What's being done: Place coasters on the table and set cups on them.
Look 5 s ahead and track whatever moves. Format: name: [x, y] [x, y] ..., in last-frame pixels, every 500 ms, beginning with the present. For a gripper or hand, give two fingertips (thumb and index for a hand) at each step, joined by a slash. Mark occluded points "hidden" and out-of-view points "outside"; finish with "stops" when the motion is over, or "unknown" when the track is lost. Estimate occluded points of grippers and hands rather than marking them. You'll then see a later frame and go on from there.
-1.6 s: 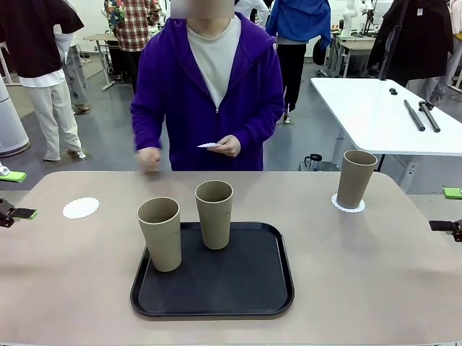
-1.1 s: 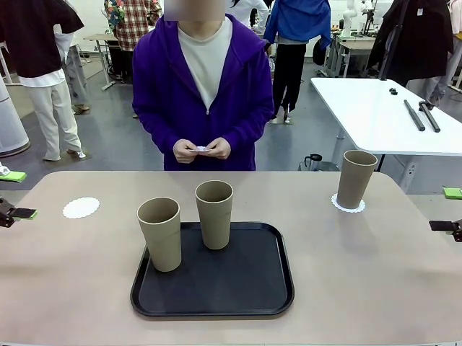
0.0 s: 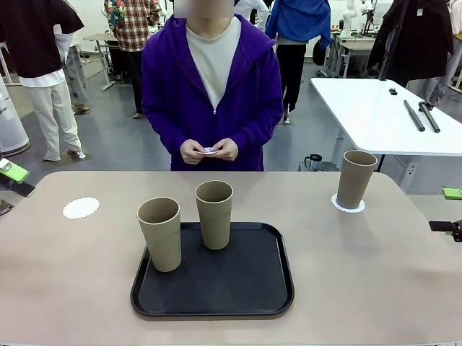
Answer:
white paper coaster: [208, 151] [212, 151] [217, 151] stops
hand on the left: [204, 150]/[205, 155] [208, 150]/[209, 155] [212, 151]/[214, 156] stops
hand on the right: [213, 148]/[207, 155] [217, 147]/[212, 155] [220, 147]/[216, 156] [221, 146]/[218, 156] stops
robot's left gripper: [25, 179]/[34, 194] [55, 184]/[56, 167] [78, 198]/[71, 174] [81, 198]/[75, 175] [99, 195]/[108, 175] [90, 211]/[115, 192] [102, 226]/[124, 208] [101, 227]/[123, 208] [105, 236]/[128, 215] [123, 247]/[144, 224] [135, 251]/[155, 228]

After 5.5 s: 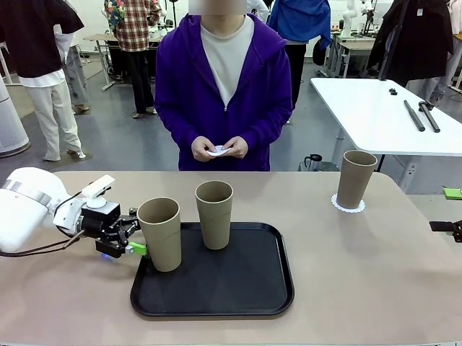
tall beige cup: [161, 234] [162, 236] [164, 238] [165, 239] [144, 205] [117, 159] [110, 151] [84, 131] [60, 125] [56, 130] [56, 130]
robot's left gripper: [148, 251]/[166, 228] [155, 258]/[174, 235] [160, 264]/[180, 240] [166, 263]/[183, 243] [149, 239]/[165, 220] [119, 172]/[134, 157] [123, 184]/[139, 169] [90, 147]/[95, 135] [71, 140]/[71, 130] [68, 145]/[68, 135] [68, 145]/[68, 135]

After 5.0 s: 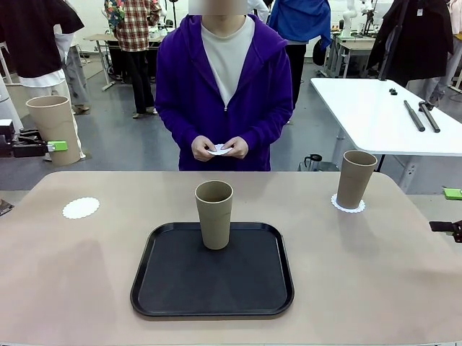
tall beige cup: [56, 130] [59, 148] [64, 168] [68, 179] [68, 182] stops
robot's left gripper: [68, 145]/[68, 135] [70, 162]/[73, 152] [73, 184]/[78, 171] [76, 195]/[82, 182] [75, 198]/[82, 185] [77, 199]/[84, 186] [74, 202]/[83, 187] [72, 206]/[82, 190] [66, 213]/[74, 196] [35, 194]/[38, 176] [10, 173]/[8, 158]

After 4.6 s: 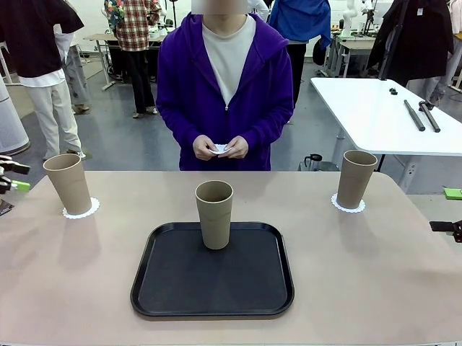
robot's left gripper: [29, 185]/[30, 169] [5, 175]/[3, 159] [9, 201]/[9, 178] [16, 204]/[16, 181] [15, 204]/[15, 181] [18, 202]/[12, 182] [12, 214]/outside [9, 212]/outside outside outside outside

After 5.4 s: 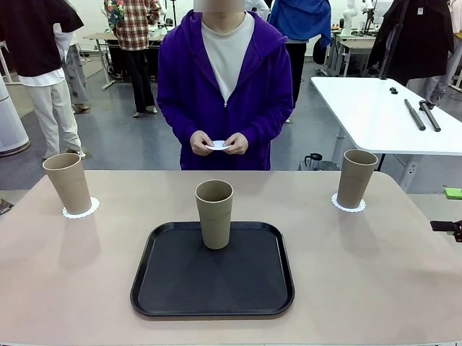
white paper coaster: [219, 145] [209, 141] hidden [212, 201] stops
hand on the left: [212, 145]/[213, 150] [200, 137]/[206, 143] [201, 185]/[200, 195] [212, 175]/[206, 185] [212, 147]/[214, 155] [210, 143]/[215, 151] [211, 146]/[218, 153] [216, 150]/[223, 157] [226, 148]/[231, 154] [225, 164]/[227, 170] [224, 168]/[226, 174]
hand on the right: [224, 144]/[224, 150] [219, 133]/[213, 145] [222, 132]/[216, 143] [217, 134]/[211, 145] [206, 136]/[199, 147] [201, 137]/[195, 149] [202, 139]/[199, 151] [210, 140]/[205, 154] [216, 141]/[212, 154] [217, 159]/[221, 169] [216, 163]/[223, 172]
robot's right gripper: [432, 226]/[444, 195] [432, 226]/[444, 195] [432, 226]/[444, 195] [432, 226]/[444, 195] [432, 226]/[444, 195] [432, 226]/[444, 195] [421, 196]/[427, 169] [375, 152]/[364, 152] [326, 164]/[315, 183] [296, 193]/[286, 214] [299, 187]/[288, 207]

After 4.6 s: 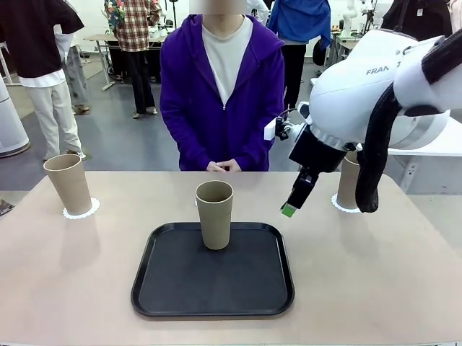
robot's right gripper: [296, 192]/[286, 213] [298, 187]/[288, 205] [290, 180]/[286, 196] [271, 204]/[268, 221] [250, 208]/[249, 228] [252, 210]/[250, 230] [244, 215]/[241, 236] [233, 220]/[230, 241] [230, 215]/[227, 236] [226, 216]/[223, 237] [217, 216]/[215, 237]

